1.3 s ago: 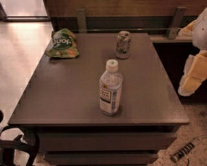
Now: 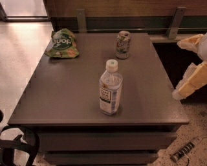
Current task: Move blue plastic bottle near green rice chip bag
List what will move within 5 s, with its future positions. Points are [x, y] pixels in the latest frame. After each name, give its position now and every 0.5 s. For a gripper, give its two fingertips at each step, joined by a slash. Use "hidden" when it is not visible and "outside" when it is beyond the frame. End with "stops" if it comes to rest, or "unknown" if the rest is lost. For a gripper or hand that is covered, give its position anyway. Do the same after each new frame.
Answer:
blue plastic bottle: [111, 89] [111, 89] [111, 89] [111, 89] [111, 89] [111, 89] [109, 89] [108, 89] [112, 78] [119, 61] [118, 45]
robot gripper: [175, 96]/[178, 44] [158, 99]/[164, 48] [142, 102]/[151, 53] [127, 106]/[138, 56] [113, 109]/[126, 58] [102, 101]/[117, 66] [98, 95]/[111, 70] [98, 92]/[109, 71] [102, 80]/[113, 61] [109, 61]/[120, 46] [108, 43]/[120, 32]

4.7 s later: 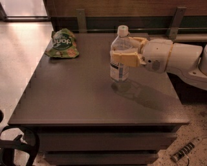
blue plastic bottle: [121, 55] [116, 41] [105, 27] [94, 19] [91, 17] [92, 22] [90, 25] [87, 29] [85, 33] stops
robot gripper: [111, 54]/[123, 41] [107, 37]/[118, 28] [97, 22]/[107, 16] [86, 15]/[96, 9] [81, 14]/[91, 7] [83, 19]/[92, 12] [81, 21]/[90, 16] [78, 25]/[88, 19] [76, 29]/[85, 23] [75, 29]/[85, 23] [74, 29]/[85, 22]

